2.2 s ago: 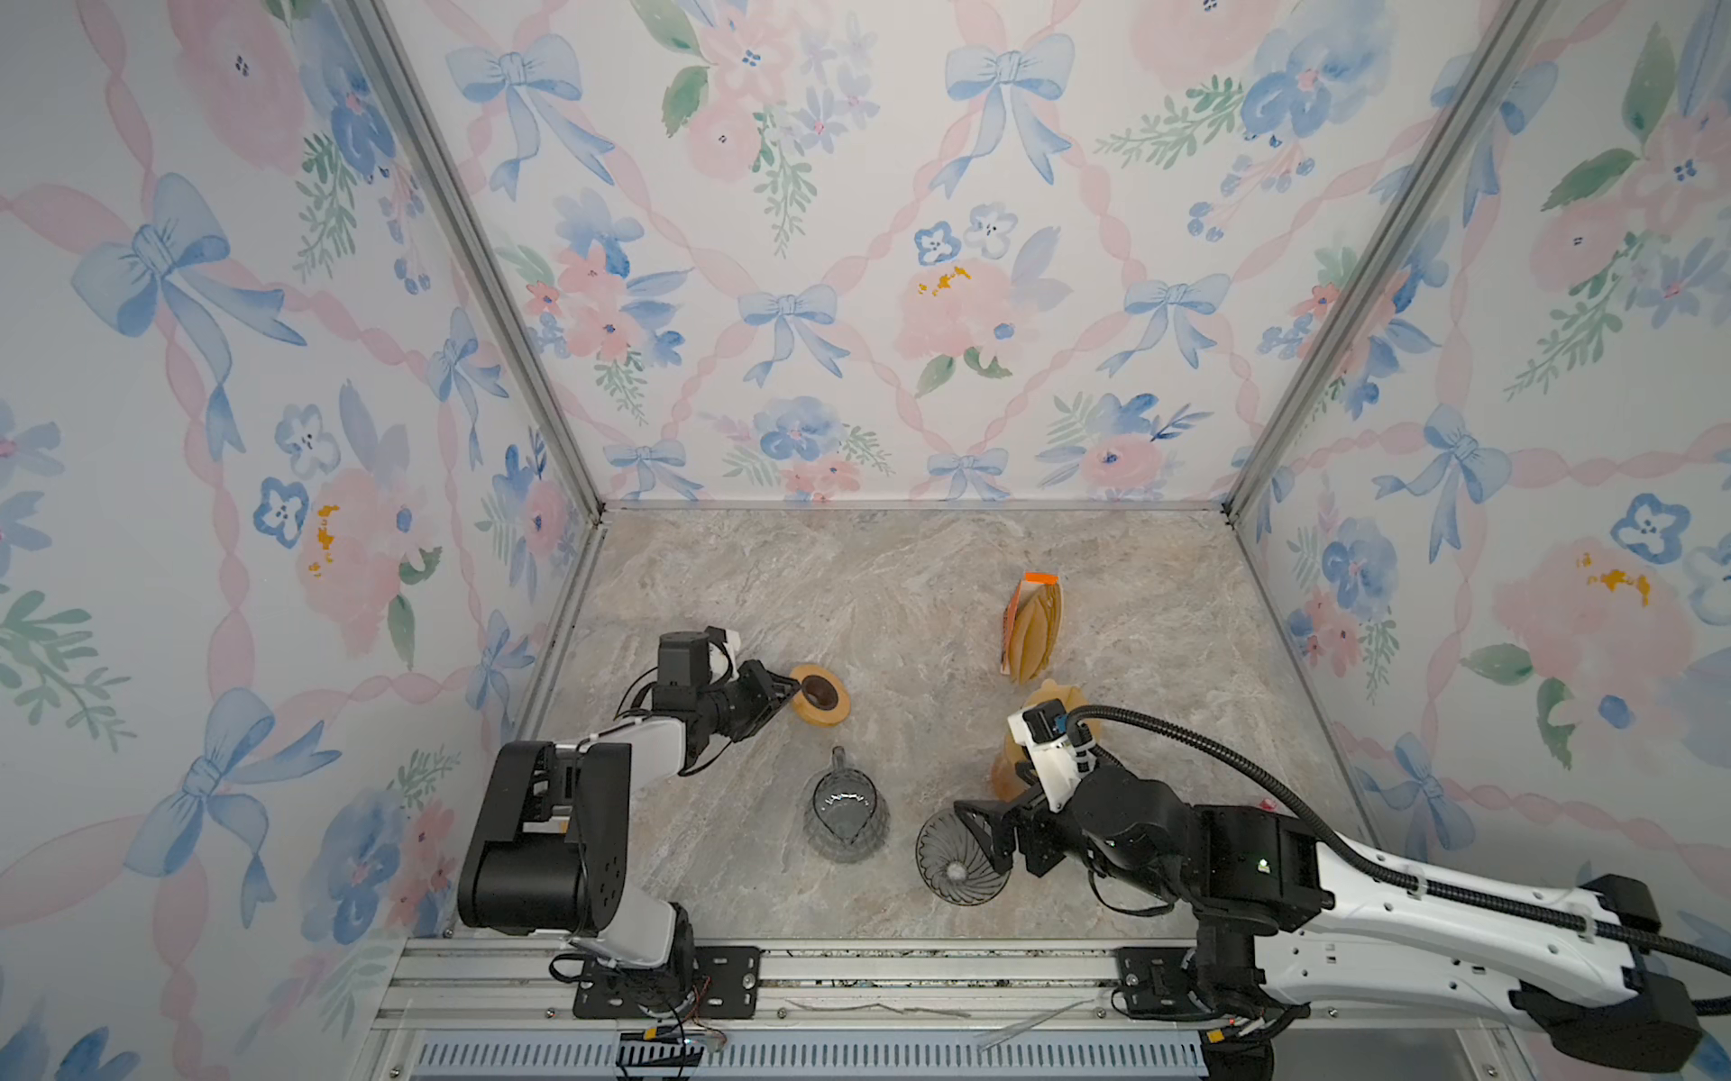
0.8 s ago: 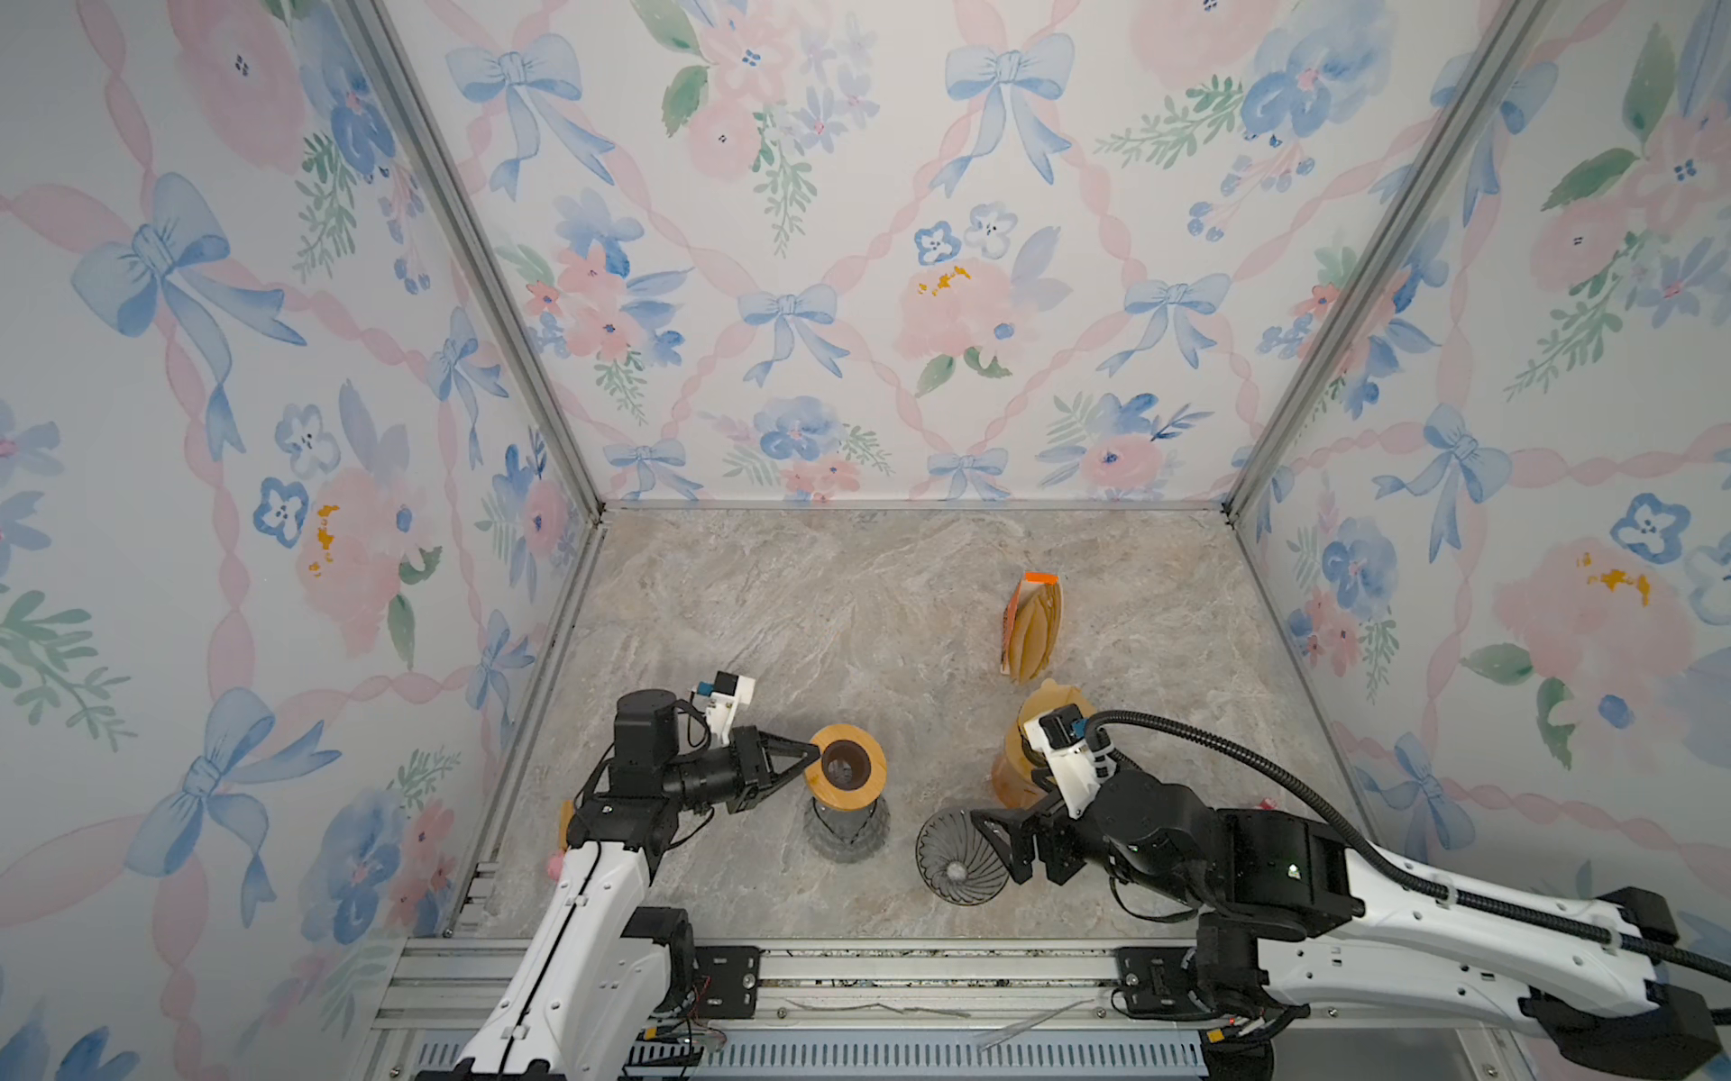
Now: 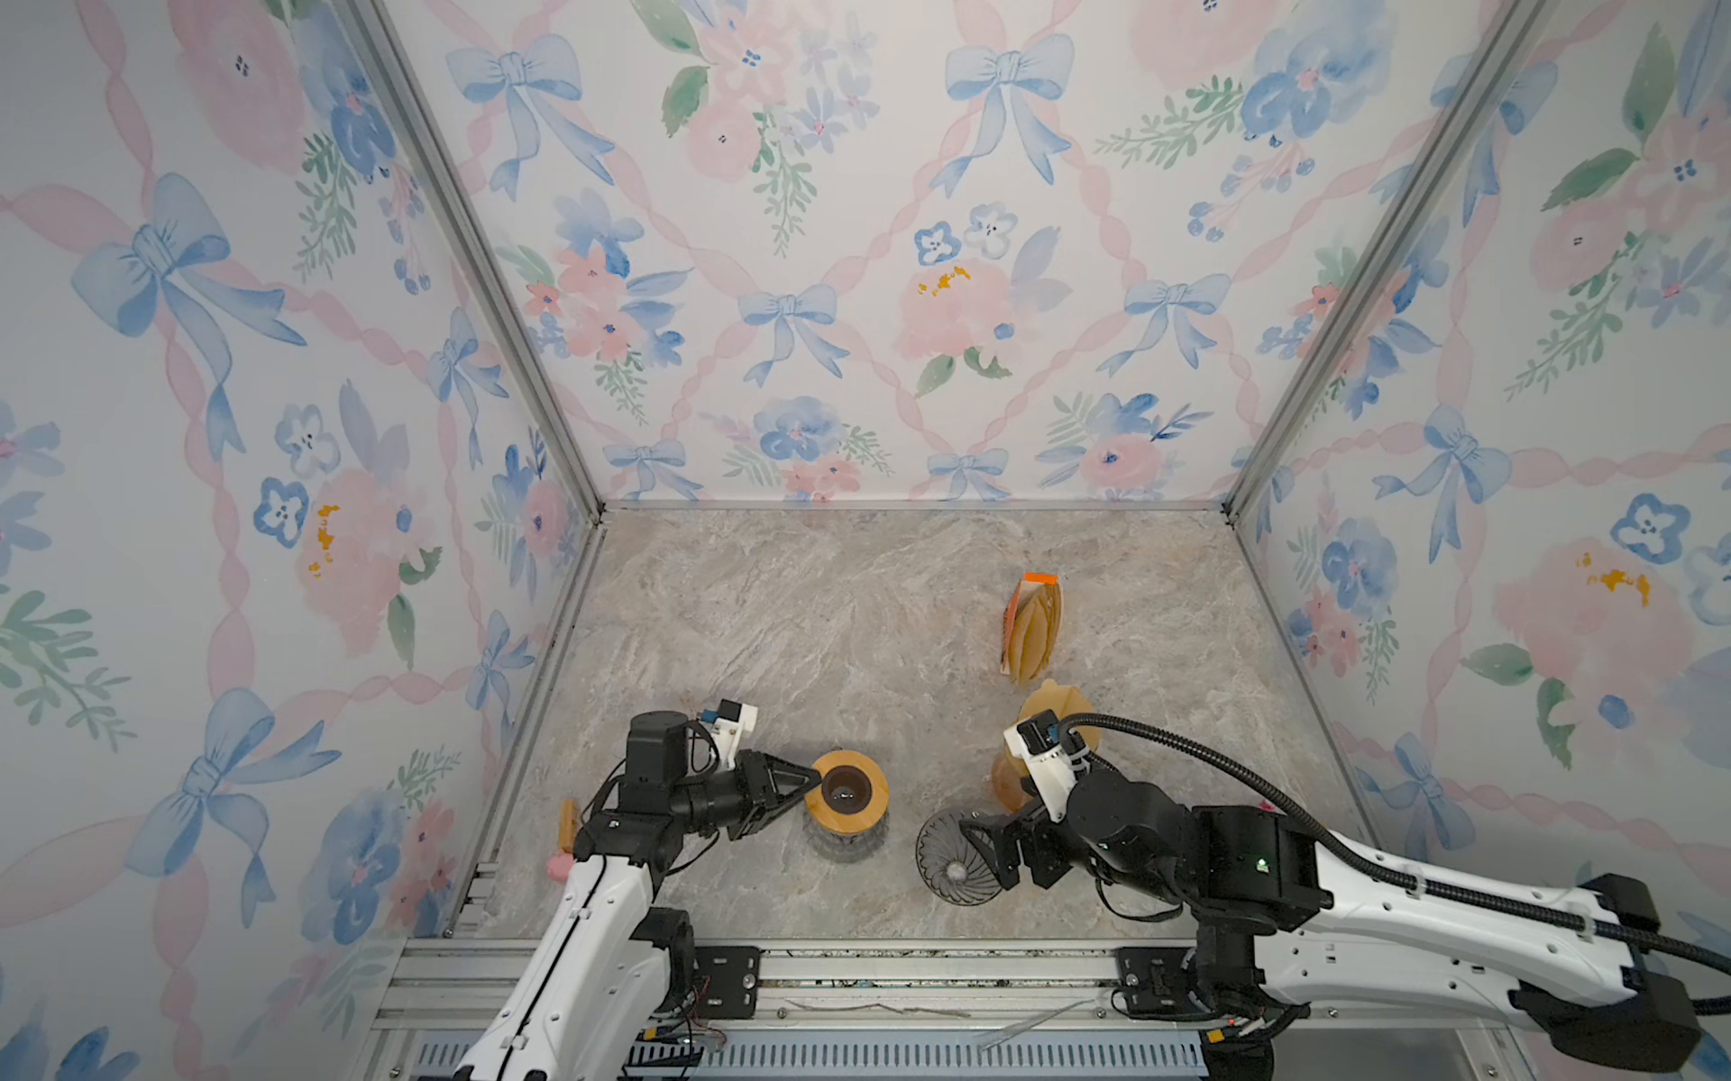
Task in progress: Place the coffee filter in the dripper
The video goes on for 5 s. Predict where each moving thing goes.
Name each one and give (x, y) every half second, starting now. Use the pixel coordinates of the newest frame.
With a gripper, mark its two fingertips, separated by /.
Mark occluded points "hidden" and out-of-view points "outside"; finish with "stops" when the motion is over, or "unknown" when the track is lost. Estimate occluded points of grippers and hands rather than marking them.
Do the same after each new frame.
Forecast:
robot's left gripper: (812, 786)/(819, 777) (800, 782)/(810, 771) (787, 783)/(803, 773) (819, 807)/(840, 806) (860, 853)/(894, 857) (891, 858)/(928, 858) (894, 869)/(927, 867) (903, 868)/(937, 863) (912, 867)/(941, 863) stops
robot's right gripper: (962, 827)/(1020, 785) (962, 827)/(1020, 785) (963, 826)/(1022, 792) (969, 831)/(1029, 805) (985, 832)/(1046, 805) (997, 830)/(1061, 806) stops

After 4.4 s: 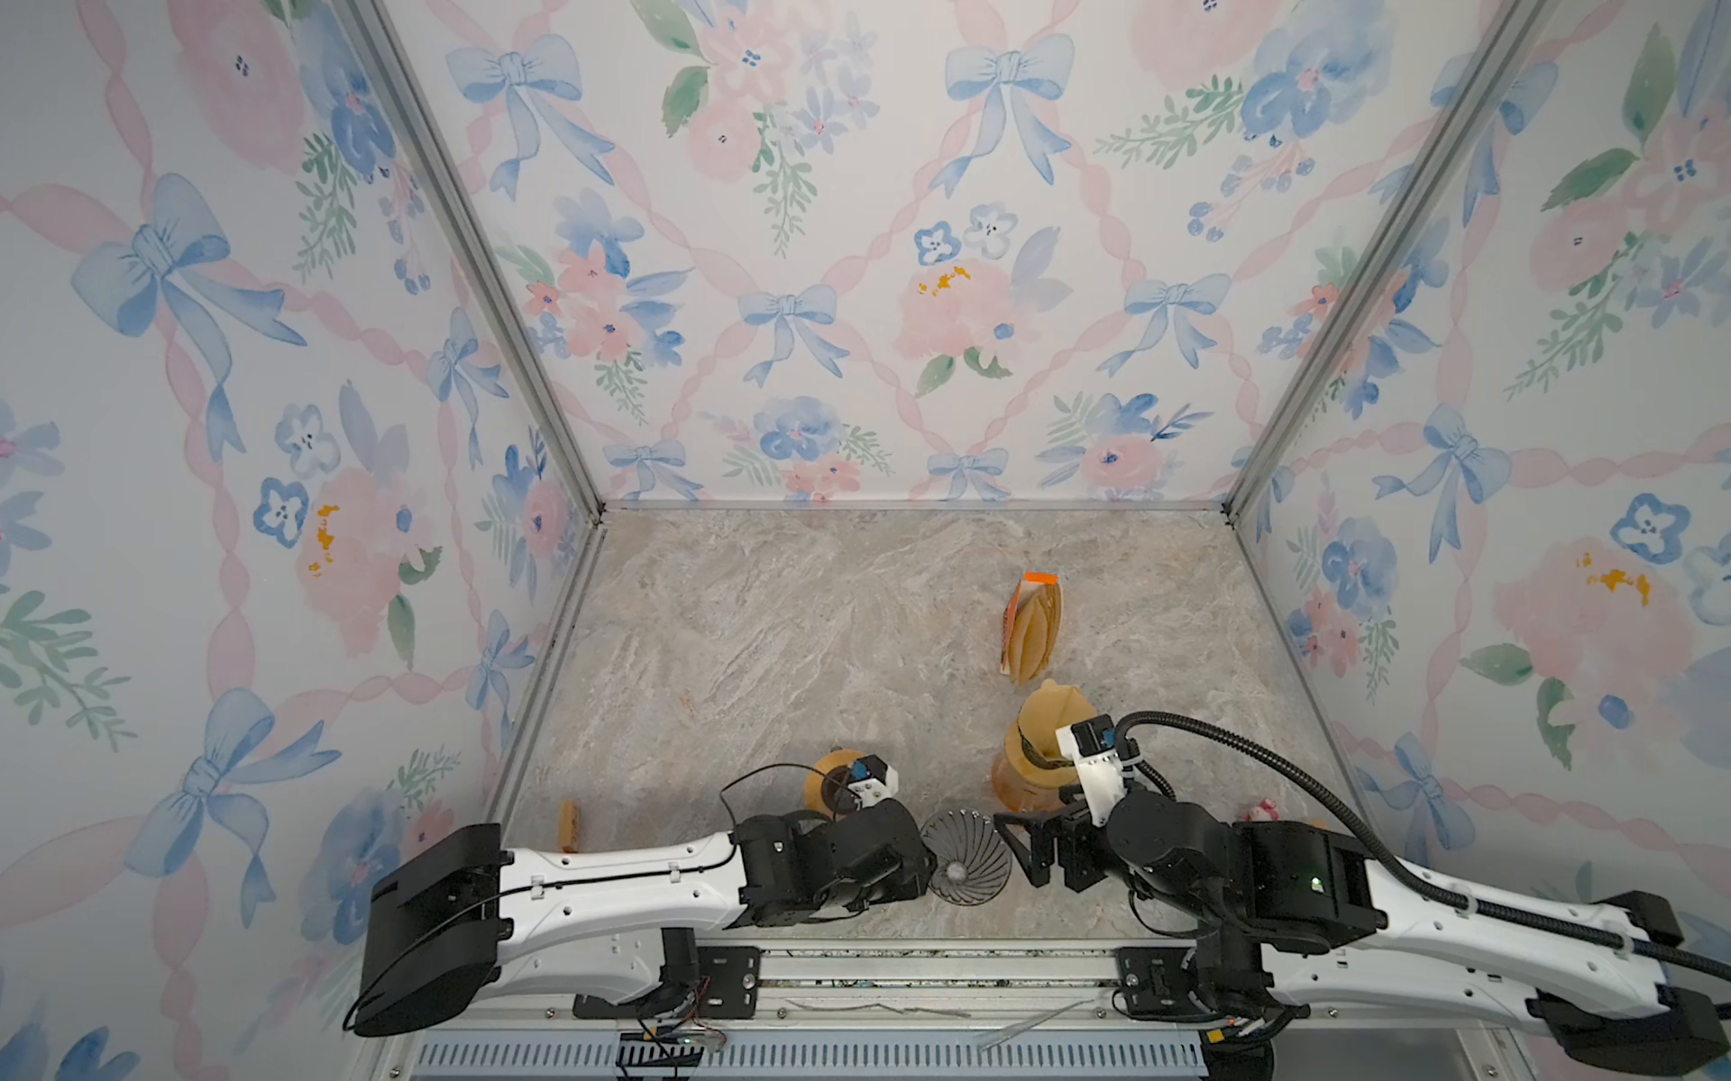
ribbed glass dripper: (963, 854) (963, 857) (966, 857) (982, 845) (982, 823) (913, 769) (854, 755) (849, 762) stops
robot's left gripper: (914, 864)/(935, 861) (916, 860)/(932, 858) (922, 858)/(928, 857) (950, 846)/(954, 847) (945, 807)/(951, 808) (870, 765)/(877, 764) (811, 756)/(818, 754) (807, 765)/(814, 762) (806, 774)/(813, 771) stops
robot's right gripper: (997, 819)/(1059, 793) (999, 819)/(1061, 793) (1002, 818)/(1065, 794) (1030, 818)/(1093, 795) (1050, 815)/(1110, 792) (1029, 819)/(1091, 794) (1011, 821)/(1074, 792) stops

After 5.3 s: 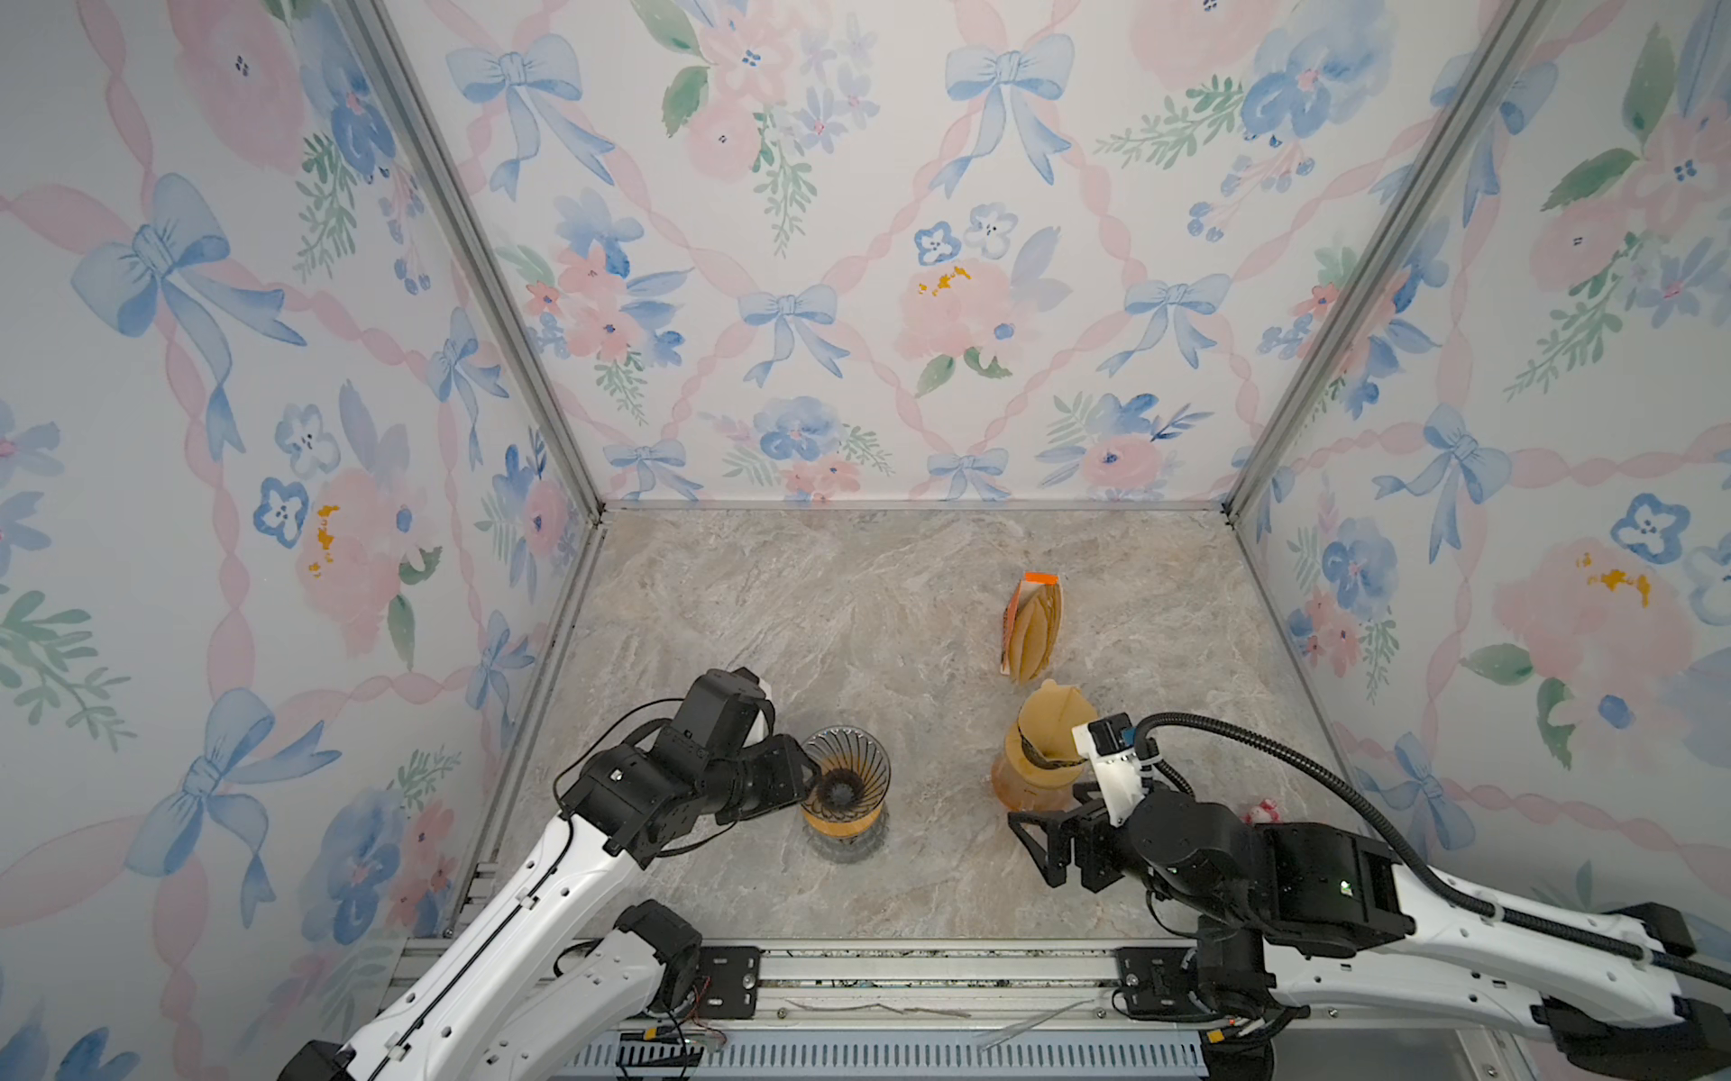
brown paper coffee filter: (1033, 632) (1033, 632) (1033, 632) (1033, 632) (1033, 632) (1033, 632) (1033, 632) (1034, 633) (1040, 633) (1047, 622) (1063, 588)
robot's left gripper: (794, 783)/(820, 774) (778, 731)/(841, 727) (783, 696)/(845, 719) (778, 712)/(839, 744) stops
robot's right gripper: (1009, 818)/(1071, 790) (1023, 754)/(1090, 737) (1049, 646)/(1094, 646) (1031, 605)/(1051, 605) (1022, 586)/(1034, 585) (1030, 602)/(1041, 602) (1021, 613)/(1033, 614) (1021, 622)/(1025, 622) (1026, 619)/(1028, 619) (1034, 600)/(1035, 600) (1074, 549)/(1077, 549)

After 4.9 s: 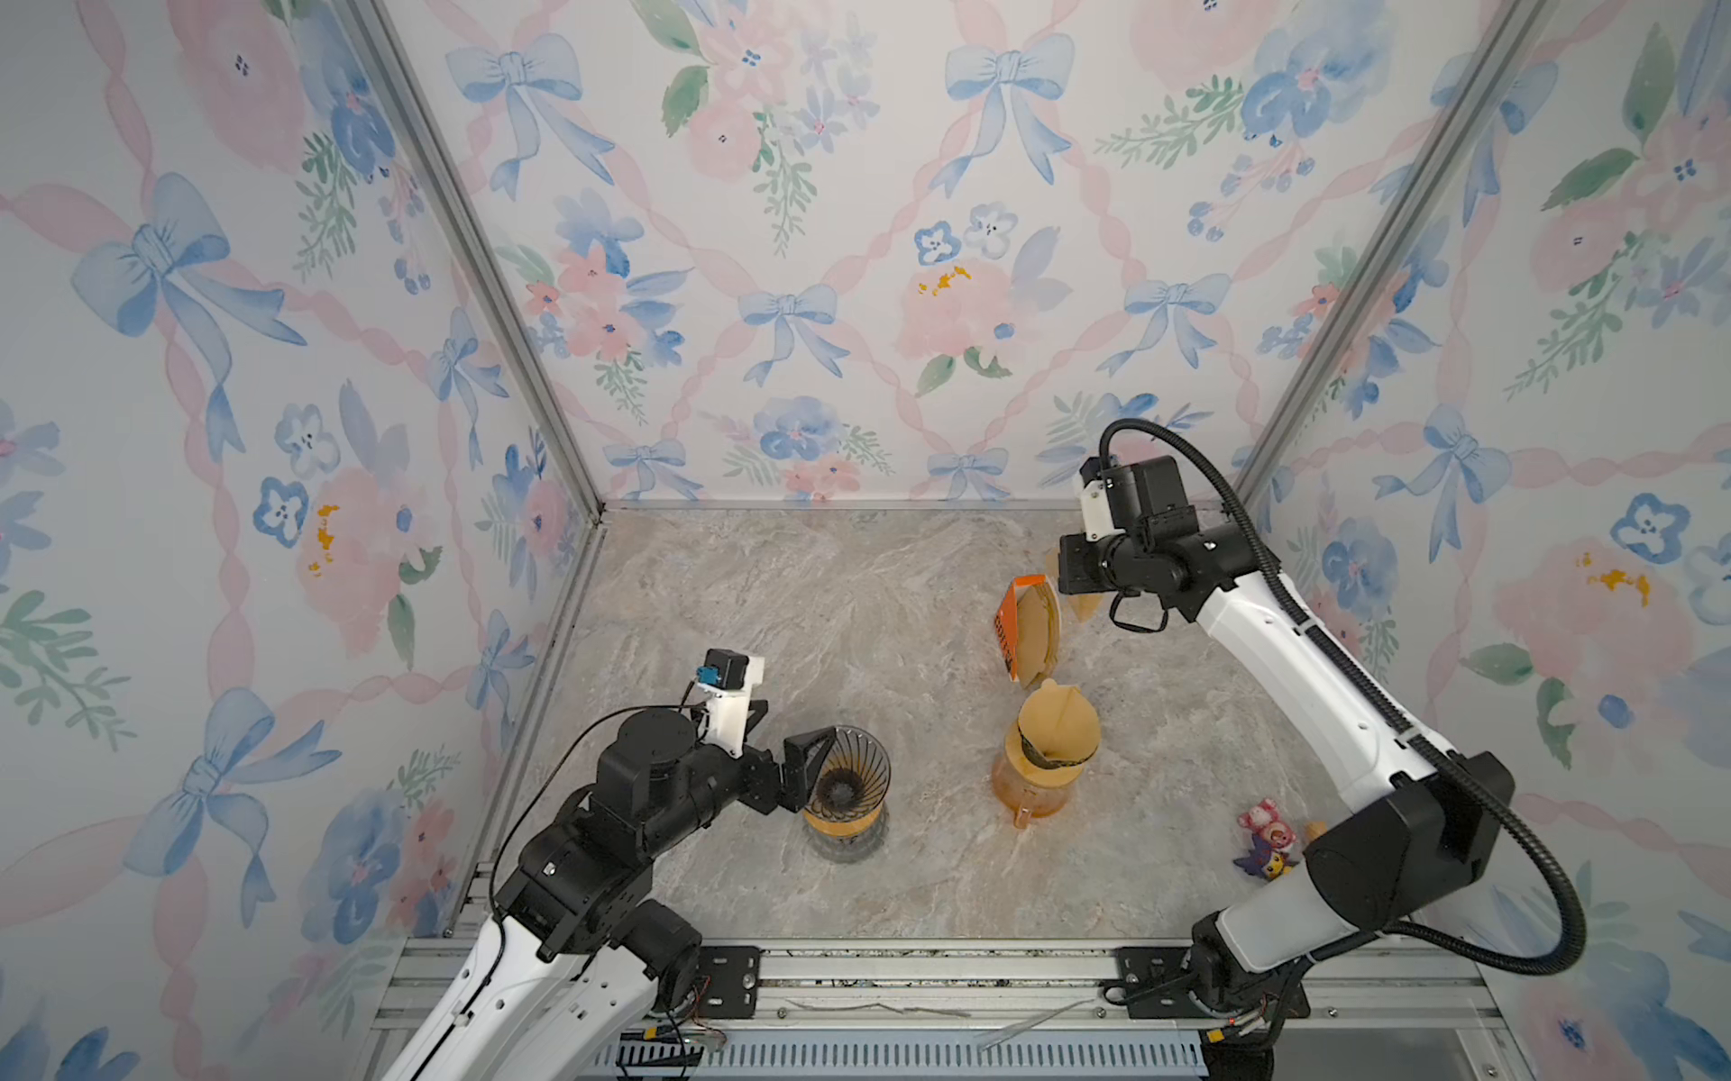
brown paper coffee filter: (1085, 578) (1003, 613) (914, 695) (883, 733) (850, 758) stops
robot's left gripper: (769, 706)/(834, 733) (762, 710)/(828, 732) (744, 723)/(808, 746) (742, 738)/(804, 762) (743, 739)/(804, 761) (752, 745)/(807, 756) (758, 734)/(817, 741) (766, 737)/(825, 745) (771, 741)/(828, 745) (774, 746)/(832, 747) (786, 759)/(846, 760)
robot's right gripper: (1066, 560)/(1069, 560) (1004, 613)/(1007, 612) (915, 698)/(918, 695) (860, 738)/(863, 735) (848, 756)/(859, 743) (857, 765)/(879, 744) (892, 760)/(933, 739) (871, 758)/(919, 743) (857, 765)/(907, 751) stops

